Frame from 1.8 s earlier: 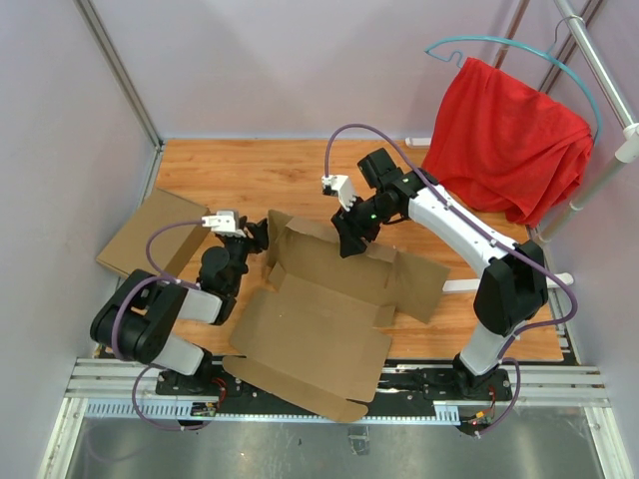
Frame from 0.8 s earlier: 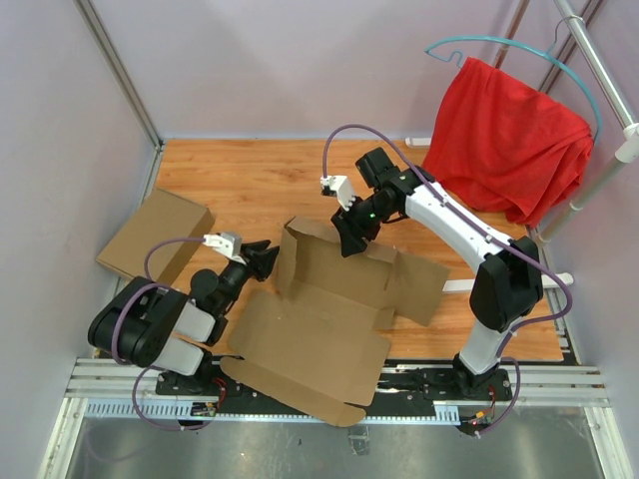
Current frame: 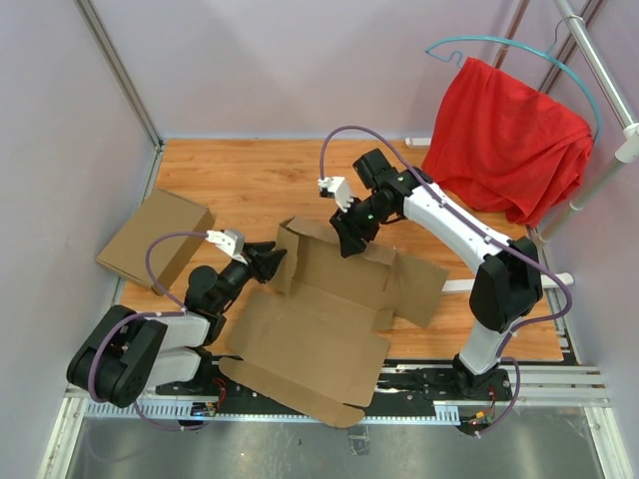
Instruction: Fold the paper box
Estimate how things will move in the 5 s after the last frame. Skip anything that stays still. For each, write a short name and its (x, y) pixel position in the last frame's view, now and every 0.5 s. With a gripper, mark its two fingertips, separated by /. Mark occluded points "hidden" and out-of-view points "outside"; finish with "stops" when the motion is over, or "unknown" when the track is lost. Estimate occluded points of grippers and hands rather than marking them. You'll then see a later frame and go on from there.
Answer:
brown cardboard box with flaps and lid: (323, 318) (321, 320) (324, 315) (327, 311) (326, 311) (326, 311) (326, 310) (333, 293) (345, 235) (349, 213) (350, 225)
robot's left gripper: (275, 242)/(285, 248) (274, 245)/(285, 251) (275, 249)/(286, 255) (276, 250)/(286, 255) (261, 232)/(273, 234) (261, 230)/(272, 232) (259, 232)/(271, 234) (255, 231)/(268, 230) (242, 232)/(257, 230) (234, 211)/(254, 208) (219, 223)/(242, 219)
robot's right gripper: (343, 255)/(349, 243) (343, 256)/(350, 244) (349, 249)/(357, 237) (347, 246)/(364, 222) (368, 218)/(387, 204) (371, 226)/(377, 222) (372, 232)/(378, 227) (374, 216)/(374, 215) (356, 164)/(356, 164) (353, 155)/(353, 155) (385, 171)/(385, 170)

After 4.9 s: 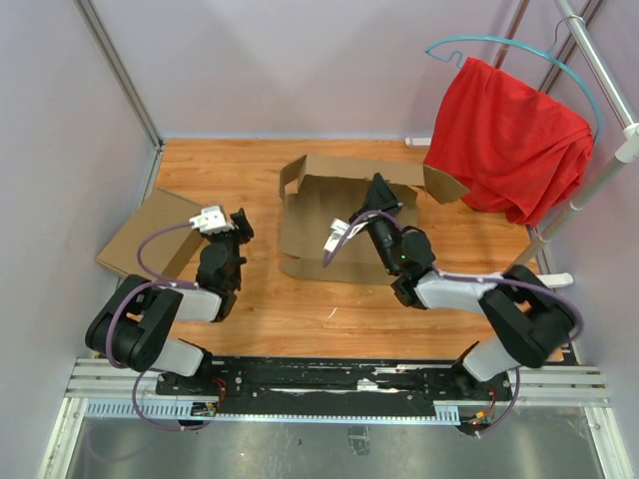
brown cardboard box with flaps and lid: (351, 218) (347, 247) (350, 254) (355, 258) (360, 259) (359, 253) (358, 244) (356, 232) (358, 232) (358, 233) (352, 235)
robot's left gripper: (220, 211)/(241, 207) (236, 221)/(259, 223) (244, 220)/(268, 226) (263, 215)/(285, 225) (264, 207)/(288, 217) (260, 193)/(285, 202) (262, 178)/(287, 186) (261, 174)/(286, 183) (271, 189)/(294, 198) (287, 200)/(310, 210) (290, 189)/(312, 197)
robot's right gripper: (372, 173)/(373, 173) (374, 184)/(374, 183) (353, 210)/(353, 209) (356, 200)/(356, 200) (360, 192)/(360, 191) (358, 187)/(358, 186) (360, 174)/(360, 173) (357, 160)/(357, 159) (362, 180)/(362, 180) (361, 182)/(361, 181) (356, 188)/(357, 187)

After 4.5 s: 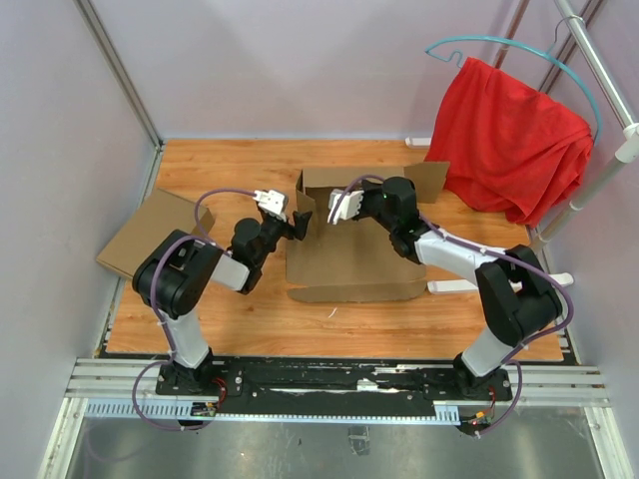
brown cardboard box with flaps and lid: (358, 233) (352, 235) (348, 236) (348, 236) (344, 238) (330, 249) (323, 255) (321, 258) (321, 263) (321, 267) (322, 268)
robot's left gripper: (287, 200)/(310, 210) (290, 189)/(312, 197) (298, 188)/(302, 189) (297, 188)/(298, 188) (288, 195)/(288, 195) (265, 213)/(266, 213) (254, 220)/(255, 220) (256, 220)/(257, 220) (261, 218)/(261, 218) (262, 219)/(263, 219) (265, 224)/(266, 224)
robot's right gripper: (361, 182)/(361, 181) (356, 188)/(356, 188) (353, 192)/(353, 192) (350, 208)/(357, 183) (361, 183)/(387, 155) (405, 167)/(425, 164) (404, 168)/(414, 167) (381, 196)/(387, 194) (376, 202)/(383, 199) (366, 227)/(377, 219) (351, 226)/(362, 216)

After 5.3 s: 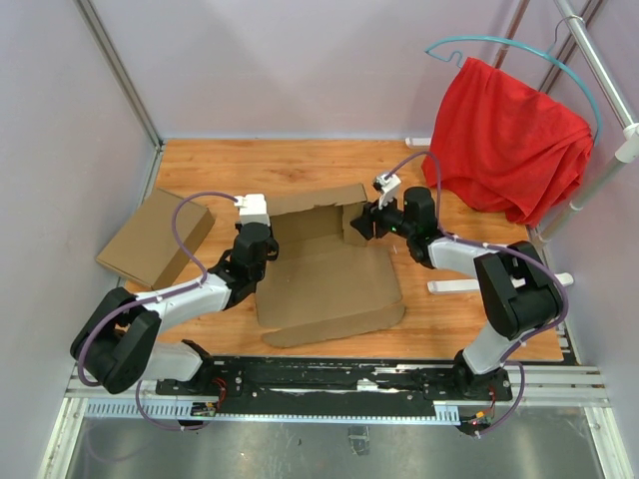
brown cardboard box with flaps and lid: (324, 266) (322, 269) (323, 270) (324, 276) (327, 279) (347, 251) (355, 268) (350, 286) (346, 282) stops
robot's left gripper: (265, 224)/(266, 224) (262, 226)/(263, 226) (263, 228)/(263, 228) (264, 229)/(265, 229) (273, 225)/(274, 225) (272, 219)/(274, 219) (285, 255)/(287, 253) (268, 242)/(277, 236) (262, 226)/(283, 220) (302, 180)/(322, 189) (317, 189)/(332, 200)
robot's right gripper: (351, 222)/(361, 214) (357, 215)/(358, 215) (357, 220)/(358, 220) (354, 225)/(367, 222) (358, 218)/(394, 206) (396, 221)/(434, 214) (401, 229)/(439, 222) (394, 224)/(431, 215) (379, 225)/(413, 217) (368, 235)/(396, 226) (370, 240)/(398, 230)

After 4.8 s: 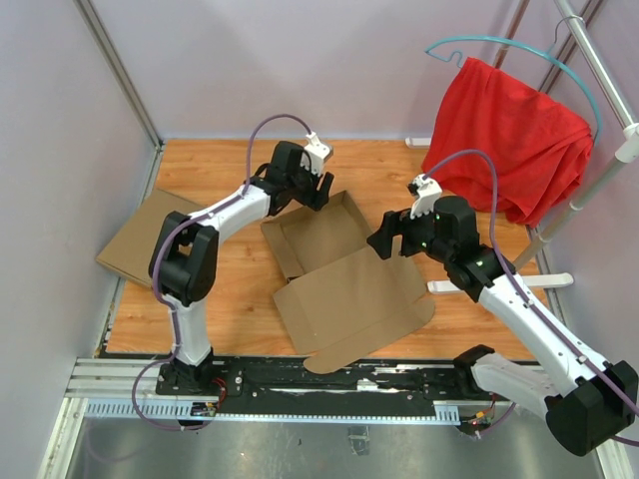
brown cardboard box with flaps and lid: (346, 282) (346, 282) (342, 274) (328, 219) (337, 232) (334, 231) (331, 229) (327, 226) (322, 222) stops
robot's left gripper: (310, 189)/(328, 200) (320, 196)/(333, 205) (312, 199)/(317, 202) (257, 217)/(257, 216) (258, 247)/(259, 246) (260, 257)/(262, 255) (258, 272)/(259, 270) (267, 271)/(268, 268) (274, 268)/(301, 251) (288, 250)/(319, 246) (255, 247)/(268, 245)
robot's right gripper: (369, 238)/(397, 229) (370, 240)/(398, 230) (371, 240)/(400, 231) (373, 240)/(403, 235) (371, 235)/(404, 235) (353, 250)/(386, 257) (338, 261)/(371, 267) (349, 280)/(351, 281) (356, 259)/(357, 259) (378, 245)/(379, 245) (375, 252)/(376, 252)

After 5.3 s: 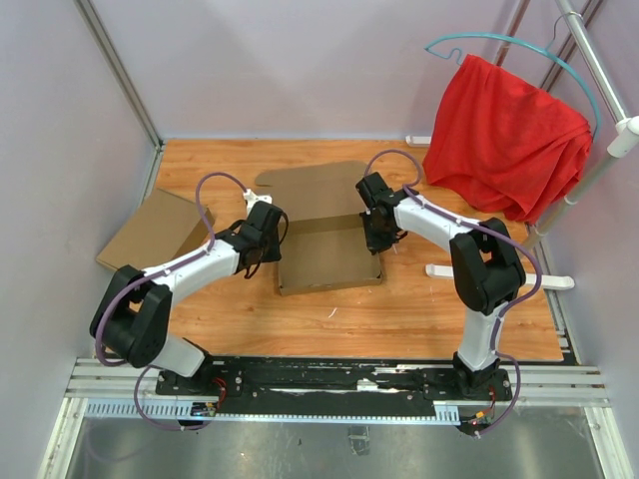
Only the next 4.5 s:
brown cardboard box with flaps and lid: (321, 227) (321, 227) (321, 227) (324, 226) (328, 225) (329, 224) (328, 221) (328, 215) stops
robot's left gripper: (266, 253)/(276, 252) (267, 253)/(277, 253) (264, 249)/(273, 248) (262, 249)/(271, 249) (262, 249)/(271, 249) (262, 249)/(271, 249) (261, 249)/(270, 249) (260, 249)/(269, 249) (256, 249)/(269, 248) (261, 236)/(279, 234)
robot's right gripper: (373, 253)/(375, 253) (371, 255)/(374, 255) (363, 248)/(377, 246) (371, 247)/(374, 247) (381, 247)/(385, 246) (379, 244)/(388, 243) (374, 237)/(382, 236) (375, 237)/(386, 236) stops

